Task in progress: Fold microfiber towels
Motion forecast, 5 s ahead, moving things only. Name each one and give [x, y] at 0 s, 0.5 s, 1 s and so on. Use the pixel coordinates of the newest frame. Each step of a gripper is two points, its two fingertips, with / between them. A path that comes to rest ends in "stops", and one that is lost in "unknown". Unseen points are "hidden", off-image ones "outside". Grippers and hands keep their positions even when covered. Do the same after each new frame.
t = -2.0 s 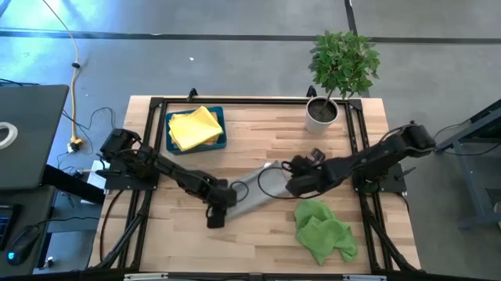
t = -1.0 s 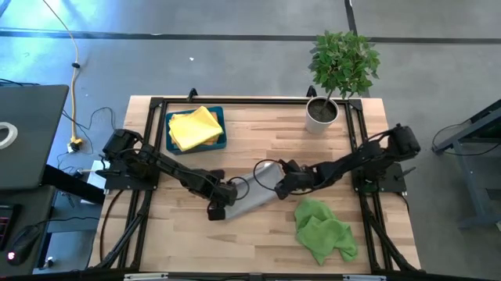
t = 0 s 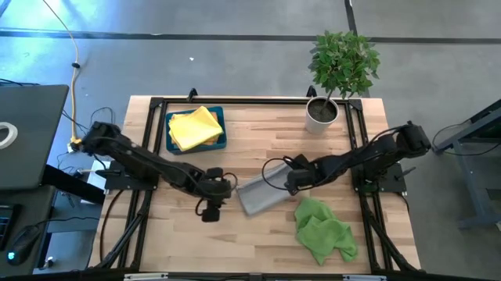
gray microfiber towel: [270, 188] [268, 193] [253, 196] [251, 198] [252, 199] [250, 199] [241, 198] [260, 200] [273, 201] [278, 202] [281, 201]
robot's left gripper: [225, 197]/[225, 203] [217, 204]/[215, 211] [207, 208]/[205, 215] [201, 216]/[198, 223] [201, 217]/[198, 224] [201, 217]/[198, 224] [199, 217]/[196, 224] [200, 216]/[197, 223] [201, 214]/[199, 221] [207, 206]/[204, 213] [208, 204]/[206, 211]
robot's right gripper: [297, 176]/[297, 176] [281, 182]/[281, 182] [273, 186]/[273, 186] [282, 190]/[282, 190] [286, 196]/[286, 196] [258, 199]/[258, 199] [266, 193]/[266, 193] [285, 192]/[285, 192] [316, 182]/[316, 182] [307, 194]/[307, 194] [281, 200]/[281, 200]

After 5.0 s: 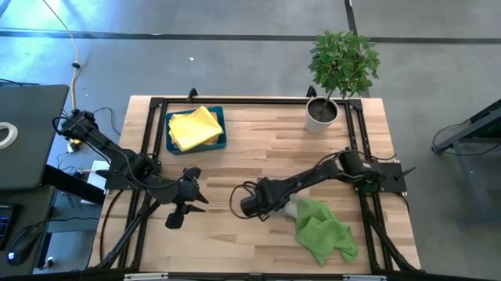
gray microfiber towel: [281, 201] [274, 197] [266, 192] [276, 195] [286, 186] [295, 177] [297, 176] [294, 183] [292, 182] [283, 181] [279, 181]
robot's left gripper: [208, 204]/[206, 211] [207, 205]/[205, 212] [207, 204]/[204, 212] [208, 204]/[205, 211] [215, 196]/[213, 203] [220, 183]/[219, 190] [220, 182]/[219, 190] [220, 183]/[219, 190] [223, 185]/[222, 192] [226, 187]/[225, 195] [226, 189]/[225, 196]
robot's right gripper: [281, 200]/[281, 200] [277, 195]/[277, 195] [282, 197]/[282, 197] [308, 184]/[308, 184] [320, 167]/[320, 167] [318, 141]/[318, 141] [304, 171]/[304, 171] [322, 164]/[322, 164] [290, 178]/[290, 178] [273, 183]/[277, 180] [283, 182]/[289, 172]

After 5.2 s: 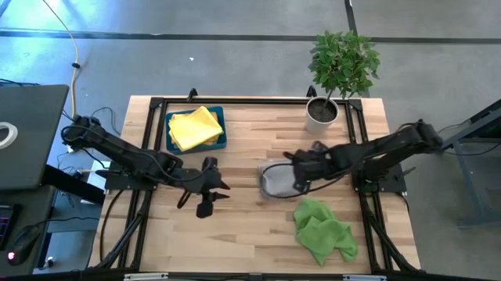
gray microfiber towel: [279, 180] [279, 180] [279, 180] [279, 180] [279, 180] [280, 180] [283, 180] [276, 174] [255, 151] [222, 128] [204, 125]
robot's left gripper: [229, 190]/[229, 197] [245, 183]/[246, 189] [256, 178]/[257, 183] [257, 175]/[261, 181] [257, 167]/[265, 173] [264, 171]/[273, 177] [269, 171]/[273, 176] [270, 175]/[270, 175] [253, 143]/[253, 143] [215, 117]/[215, 117] [190, 121]/[191, 121]
robot's right gripper: [295, 172]/[300, 162] [304, 173]/[308, 164] [306, 161]/[311, 153] [305, 172]/[308, 163] stops

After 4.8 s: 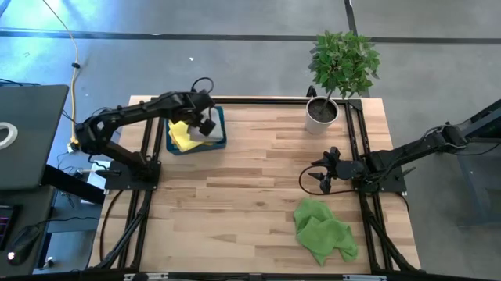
robot's left gripper: [195, 118]/[196, 118] [187, 122]/[191, 125] [191, 113]/[198, 118] [231, 135]/[234, 143] [244, 180]/[244, 190] [245, 194]/[245, 204] stops
robot's right gripper: [308, 173]/[311, 164] [308, 173]/[311, 164] [308, 173]/[311, 164] [308, 173]/[311, 164] [308, 173]/[311, 164] [302, 159]/[306, 152] [303, 153]/[306, 147] [292, 160]/[295, 152] [275, 186]/[277, 176] [289, 217]/[291, 208] [314, 241]/[319, 232]

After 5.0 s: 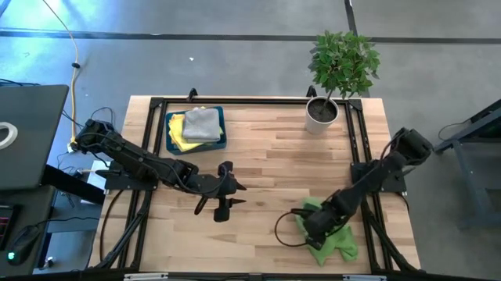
green microfiber towel: [324, 231] [316, 221] [293, 201] [288, 196] [288, 195] [287, 194] [287, 194] [284, 192] [277, 191] [274, 190] [273, 189]
robot's left gripper: [246, 191]/[246, 201] [246, 191]/[246, 201] [245, 191]/[245, 201] [241, 194]/[240, 205] [241, 197]/[240, 207] [241, 196]/[241, 207] [241, 196]/[241, 206] [244, 197]/[242, 208] [253, 182]/[254, 192] stops
robot's right gripper: [314, 241]/[319, 232] [305, 224]/[307, 213] [266, 188]/[271, 178] [284, 222]/[281, 210] [291, 221]/[288, 210] [286, 210]/[284, 201] [278, 211]/[278, 211] [268, 197]/[268, 197] [266, 175]/[266, 175] [268, 170]/[268, 170] [268, 170]/[268, 170]

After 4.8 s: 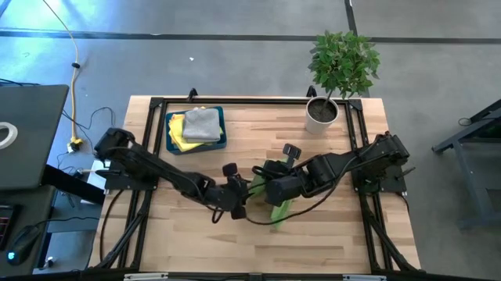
green microfiber towel: [273, 189] [273, 189] [272, 188] [261, 187] [250, 180] [248, 161] [247, 138] [251, 125] [254, 151] [255, 180] [253, 199]
robot's left gripper: [252, 183]/[254, 192] [250, 186]/[252, 194] [243, 190]/[243, 191] [222, 176]/[222, 176] [212, 165]/[212, 165] [209, 134]/[209, 134] [210, 112]/[210, 112] [213, 96]/[213, 96] [222, 156]/[222, 156] [219, 208]/[219, 208] [211, 234]/[211, 234]
robot's right gripper: [268, 170]/[268, 170] [268, 170]/[268, 170] [269, 172]/[269, 172] [273, 178]/[273, 178] [258, 173]/[258, 173] [269, 146]/[269, 146] [274, 121]/[274, 121] [280, 99]/[280, 99] [285, 155]/[285, 155] [279, 210]/[279, 210] [269, 241]/[269, 241]

